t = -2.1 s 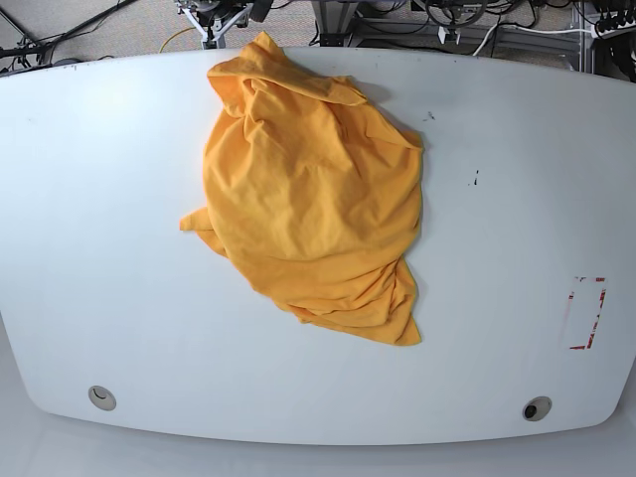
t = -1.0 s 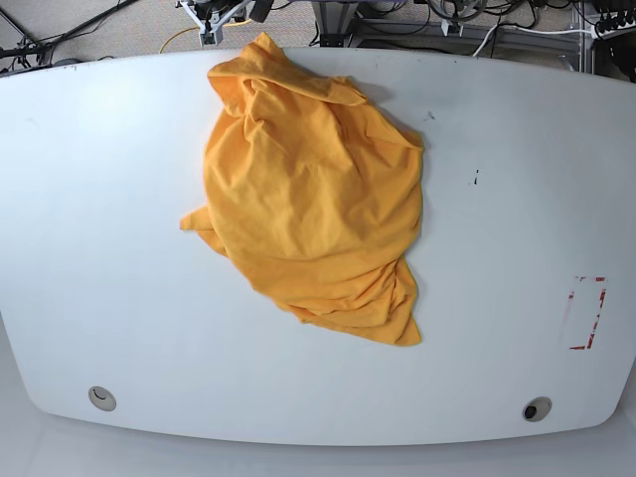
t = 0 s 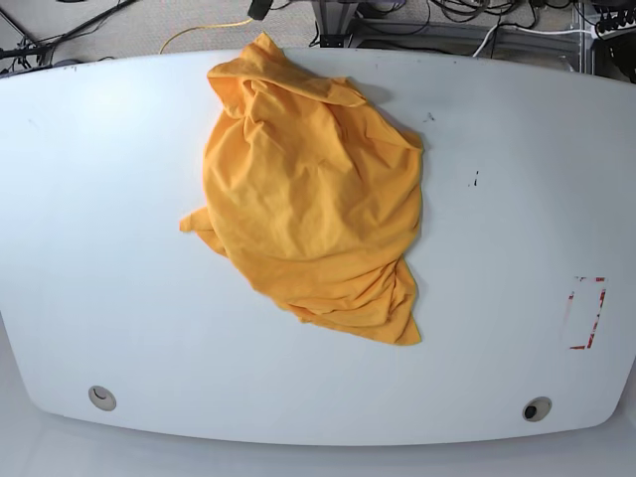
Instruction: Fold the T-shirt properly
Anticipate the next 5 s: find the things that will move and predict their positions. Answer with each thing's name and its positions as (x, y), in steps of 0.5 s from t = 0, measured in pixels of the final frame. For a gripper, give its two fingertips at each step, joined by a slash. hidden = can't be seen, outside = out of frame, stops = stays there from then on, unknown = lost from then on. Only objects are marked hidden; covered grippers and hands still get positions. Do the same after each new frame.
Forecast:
orange T-shirt: (310, 197) (310, 197) (310, 197) (310, 197) (310, 197) (311, 198) (311, 199) (305, 209) (284, 247) (266, 278) (263, 277)
robot's left gripper: outside (497, 20)/(463, 11) (498, 50)/(459, 39) (501, 84)/(450, 74) (505, 123)/(453, 114) (510, 158)/(457, 149) (509, 164)/(456, 155) (509, 170)/(456, 161) (474, 165)/(423, 146) (463, 208)/(412, 188) (427, 266)/(380, 254)
robot's right gripper: outside outside (182, 36)/(166, 36) (198, 119)/(174, 122) (198, 167)/(164, 171) (218, 159)/(185, 165) (244, 148)/(233, 151) (212, 206)/(211, 206) (185, 306)/(184, 306) (149, 358)/(148, 359) (146, 360)/(145, 360)

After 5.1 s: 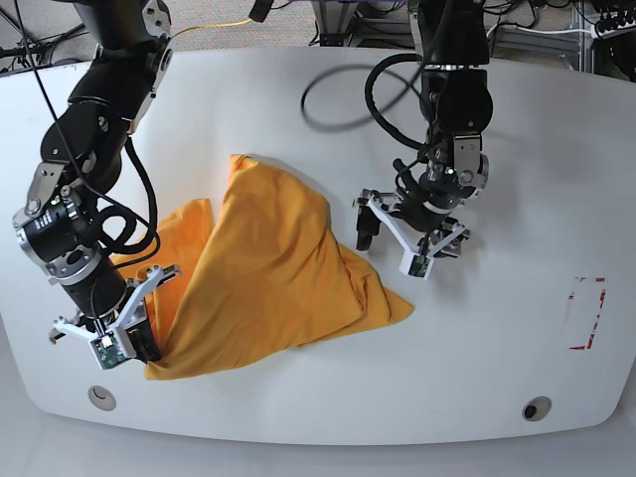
orange T-shirt: (262, 277) (260, 277) (258, 277) (258, 289) (275, 351) (314, 391) (305, 316) (329, 266) (344, 220) (356, 223) (361, 231)
robot's left gripper: (416, 269)/(370, 258) (391, 278)/(356, 270) (362, 286)/(361, 286) (393, 296)/(392, 295) (470, 355)/(468, 355) (560, 425)/(559, 424) (532, 330)/(530, 330) (548, 219)/(546, 218) (565, 182)/(564, 182) (566, 179)/(565, 179) (565, 175)/(563, 174)
robot's right gripper: (151, 360)/(150, 360) (152, 359)/(151, 359) (150, 358)/(149, 359) (132, 381)/(131, 381) (111, 450)/(110, 450) outside (122, 353)/(122, 353) (140, 243)/(139, 243) (176, 159)/(166, 161) (186, 197)/(153, 205) (202, 258)/(172, 264)

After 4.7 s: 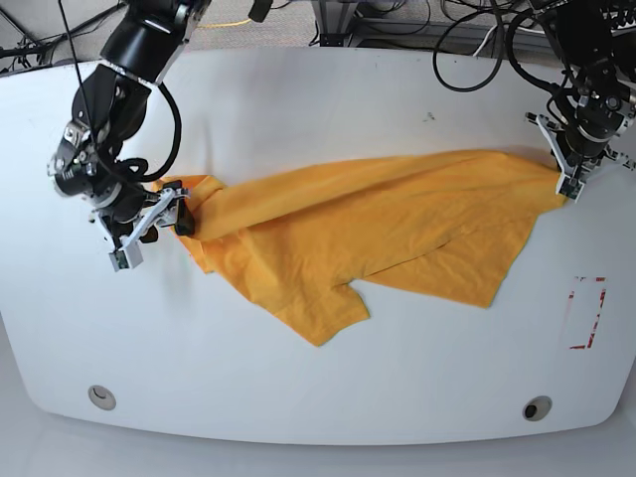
orange T-shirt: (362, 233) (360, 229) (360, 228) (361, 224) (335, 259) (303, 304) (307, 359) (321, 346) (335, 285) (351, 234) (364, 196)
robot's left gripper: (566, 180)/(565, 179) (564, 174)/(563, 173) (564, 174)/(563, 174) (559, 176)/(558, 176) (556, 211)/(555, 210) (567, 325)/(566, 324) (593, 431)/(591, 431) (556, 363)/(555, 363) (515, 252)/(514, 251) (541, 182)/(540, 182) (564, 156)/(563, 156)
robot's right gripper: (187, 232)/(156, 237) (213, 273)/(184, 279) (252, 279)/(226, 284) (252, 276)/(249, 276) (213, 322)/(212, 322) (171, 422)/(169, 422) outside (99, 436)/(97, 437) (119, 306)/(118, 306) (132, 216)/(131, 216) (155, 158)/(153, 159)

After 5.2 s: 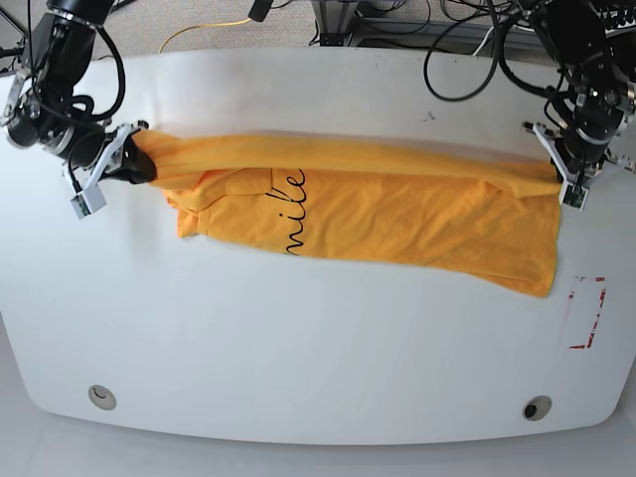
orange T-shirt: (362, 207) (329, 236) (303, 286) (317, 342) (331, 398) (305, 377) (273, 309) (298, 262) (296, 228) (290, 216) (290, 216)
robot's left gripper: (567, 191)/(565, 191) (535, 288)/(534, 287) (539, 366)/(538, 365) (578, 475)/(577, 475) outside (571, 460)/(570, 460) (525, 338)/(524, 338) (503, 215)/(502, 215) (529, 151)/(528, 151) (540, 123)/(539, 123) (540, 189)/(519, 181)
robot's right gripper: (150, 183)/(148, 183) (121, 267)/(119, 267) (99, 358)/(97, 358) (64, 460)/(62, 461) outside (22, 461)/(21, 461) (59, 341)/(57, 342) (82, 236)/(80, 236) (102, 157)/(101, 157) (112, 131)/(110, 131) (118, 149)/(93, 152)

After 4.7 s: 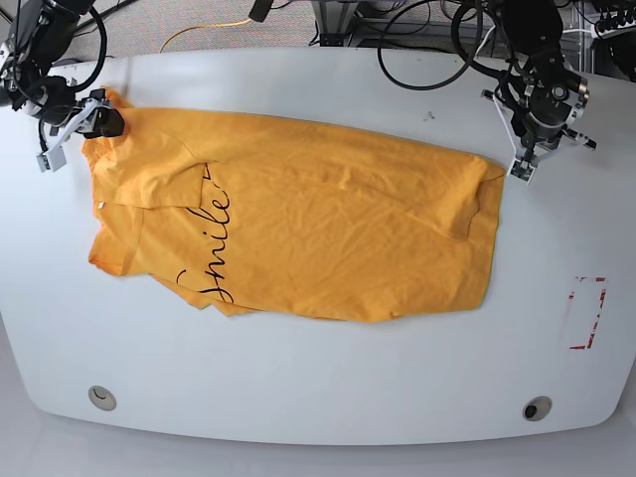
orange T-shirt: (290, 216) (290, 216) (290, 216) (297, 209) (315, 202) (329, 195) (323, 183) (321, 172) (321, 172) stops
robot's left gripper: (530, 148)/(529, 147) (544, 212)/(513, 200) (494, 241)/(464, 230) (483, 206)/(454, 193) (510, 190)/(482, 176) (510, 191)/(482, 176) (511, 190)/(483, 176) (549, 252)/(517, 246) (542, 284)/(500, 280) (528, 271)/(490, 271) (502, 273)/(500, 273)
robot's right gripper: (116, 136)/(102, 137) (113, 172)/(89, 173) (117, 234)/(90, 233) (121, 289)/(95, 284) (145, 289)/(120, 283) (164, 270)/(156, 269) (137, 237)/(130, 237) (134, 227)/(133, 227) (138, 230)/(137, 230) (135, 234)/(134, 234) (128, 245)/(127, 245)

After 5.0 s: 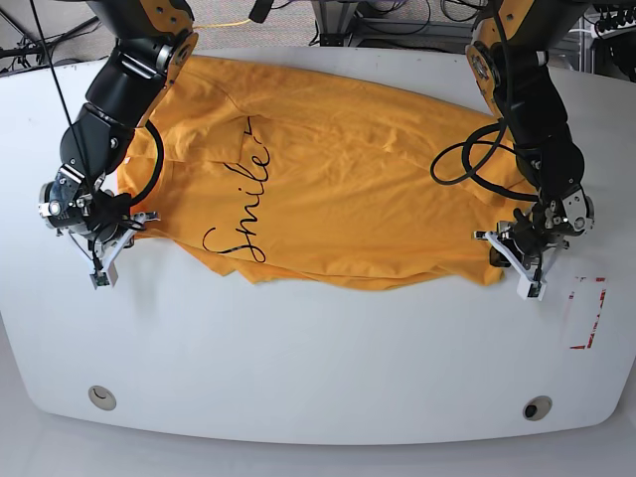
orange T-shirt: (319, 177) (318, 234) (327, 355) (323, 396) (311, 311) (320, 249) (330, 238) (338, 228) (338, 225) (338, 222) (354, 203)
robot's left gripper: (502, 273)/(500, 273) (532, 317)/(529, 317) (567, 427)/(563, 426) (587, 457)/(584, 457) (546, 305)/(542, 304) (558, 211)/(554, 209) (570, 177)/(538, 165) (565, 219)/(534, 210) (563, 190)/(534, 183) (565, 180)/(537, 173) (589, 158)/(558, 149)
robot's right gripper: (128, 245)/(127, 245) (105, 302)/(103, 302) (65, 438)/(63, 438) (37, 451)/(35, 452) (92, 282)/(90, 283) (116, 174)/(108, 176) (136, 142)/(103, 148) (153, 162)/(122, 165) (166, 144)/(149, 147) (147, 126)/(133, 130) (148, 142)/(133, 148)

